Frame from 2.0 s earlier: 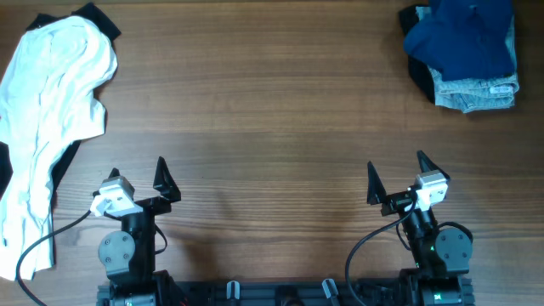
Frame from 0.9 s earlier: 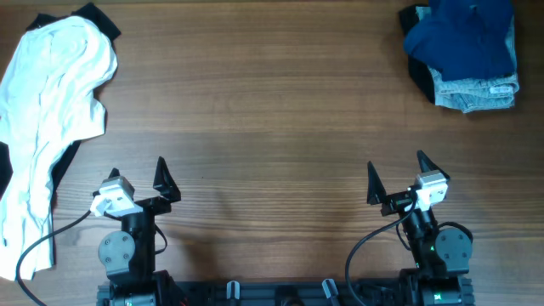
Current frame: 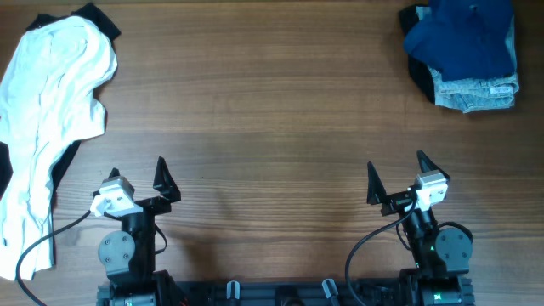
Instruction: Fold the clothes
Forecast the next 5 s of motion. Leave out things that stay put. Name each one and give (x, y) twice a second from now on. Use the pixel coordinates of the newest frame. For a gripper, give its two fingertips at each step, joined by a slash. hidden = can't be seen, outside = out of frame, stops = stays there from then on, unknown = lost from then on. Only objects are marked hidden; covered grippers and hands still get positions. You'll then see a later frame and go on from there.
white t-shirt: (48, 124) (48, 124) (48, 124) (48, 124) (48, 124) (48, 124) (48, 124) (60, 124) (122, 123) (182, 126) (241, 131)
robot's left gripper: (118, 169)/(160, 158) (117, 167)/(159, 157) (108, 153)/(155, 145) (98, 115)/(143, 99) (95, 140)/(129, 121) (85, 130)/(112, 113) (92, 132)/(112, 119) (108, 116)/(108, 116) (203, 41)/(203, 41) (352, 100)/(352, 100) (335, 85)/(372, 93)
robot's right gripper: (371, 163)/(416, 152) (376, 159)/(424, 147) (381, 116)/(434, 100) (344, 59)/(381, 40) (336, 59)/(369, 47) (333, 63)/(362, 56) (333, 59)/(362, 51) (334, 57)/(361, 50) (341, 42)/(366, 36) (389, 27)/(415, 26) (408, 12)/(435, 10)

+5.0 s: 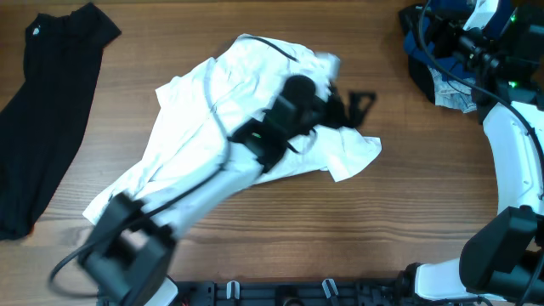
white t-shirt: (241, 131) (241, 131) (241, 131) (241, 131) (232, 126) (210, 114) (187, 102) (185, 103) (182, 104) stops
robot's left gripper: (335, 85)/(372, 93) (179, 65)/(216, 52) (134, 94)/(166, 80) (138, 99)/(164, 90) (171, 90)/(171, 90) (154, 50)/(154, 50) outside (97, 7)/outside (151, 106)/(194, 99) (158, 181)/(191, 159) (162, 209)/(180, 187)
robot's right gripper: (408, 12)/(435, 10) (352, 33)/(378, 25) (350, 52)/(377, 45) (350, 54)/(378, 47) (351, 54)/(379, 47) (351, 55)/(379, 49) (351, 56)/(379, 49) (347, 57)/(380, 49) (320, 73)/(353, 65) (312, 70)/(344, 65) (310, 72)/(341, 65)

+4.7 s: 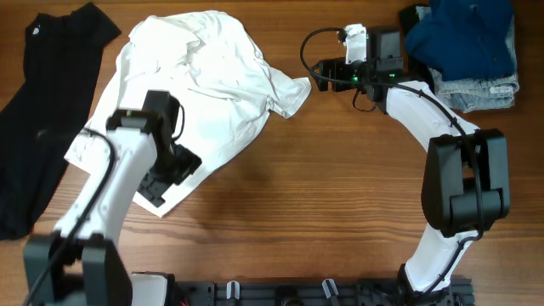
robot's left gripper: (164, 200)/(189, 175) (148, 196)/(159, 177) (152, 202)/(158, 189) (155, 196)/(160, 183) (158, 189)/(158, 189) (157, 192)/(160, 186) (159, 191)/(164, 182) (157, 194)/(161, 186) (157, 192)/(160, 188) (155, 189)/(155, 189) (146, 170)/(147, 170)

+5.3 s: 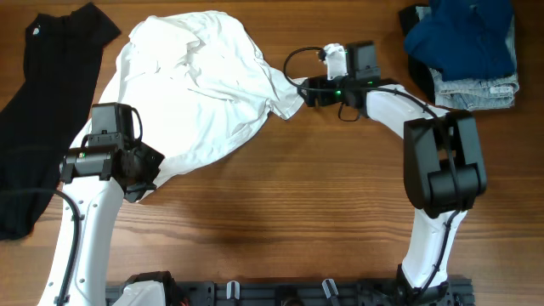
white t-shirt: (181, 100) (181, 100) (197, 89) (218, 74) (233, 61) (260, 30) (273, 4) (268, 17) (275, 37) (285, 10) (268, 39)
robot's left gripper: (149, 173)/(149, 173) (148, 171)/(148, 171) (133, 127)/(133, 127) (46, 15)/(46, 15) outside outside outside outside outside outside (102, 38)/(102, 38)
robot's right gripper: (298, 90)/(325, 83) (300, 90)/(300, 90) (352, 22)/(352, 22) outside outside outside outside outside outside outside outside

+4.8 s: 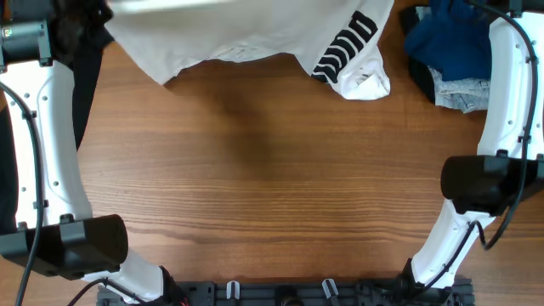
white t-shirt: (259, 25) (285, 65) (277, 100) (277, 131) (275, 139) stops
robot's left gripper: (89, 8)/(89, 8) (116, 95)/(116, 95) (133, 146)/(133, 146) (169, 195)/(169, 195) (169, 232)/(191, 216) (168, 179)/(201, 156) (154, 83)/(183, 71) (152, 50)/(180, 43) (160, 64)/(184, 59) (166, 59)/(170, 58) (125, 53)/(127, 52)
robot's right gripper: outside (423, 18)/(423, 18) (417, 105)/(417, 105) (393, 198)/(393, 198) (388, 194)/(401, 200) (389, 127)/(411, 135) (373, 89)/(398, 91) (373, 89)/(398, 91) (373, 95)/(398, 97) stops

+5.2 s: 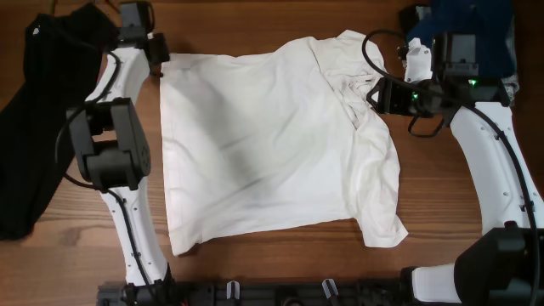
white t-shirt: (275, 139) (275, 139) (275, 139) (259, 132) (242, 125) stops
robot's left gripper: (138, 52)/(156, 48) (159, 58)/(177, 55) (171, 61)/(179, 60) (157, 52)/(157, 52) (110, 49)/(134, 47) (103, 30)/(147, 23) (117, 60)/(159, 45) (120, 61)/(161, 45) (122, 66)/(163, 49) stops
robot's right gripper: (369, 97)/(393, 99) (369, 97)/(393, 99) (369, 97)/(393, 99) (369, 100)/(393, 102) (369, 90)/(393, 92) (323, 84)/(344, 82) (321, 93)/(336, 92) (340, 105)/(341, 105) (388, 128)/(390, 129) (377, 97)/(398, 100) (329, 89)/(346, 90)

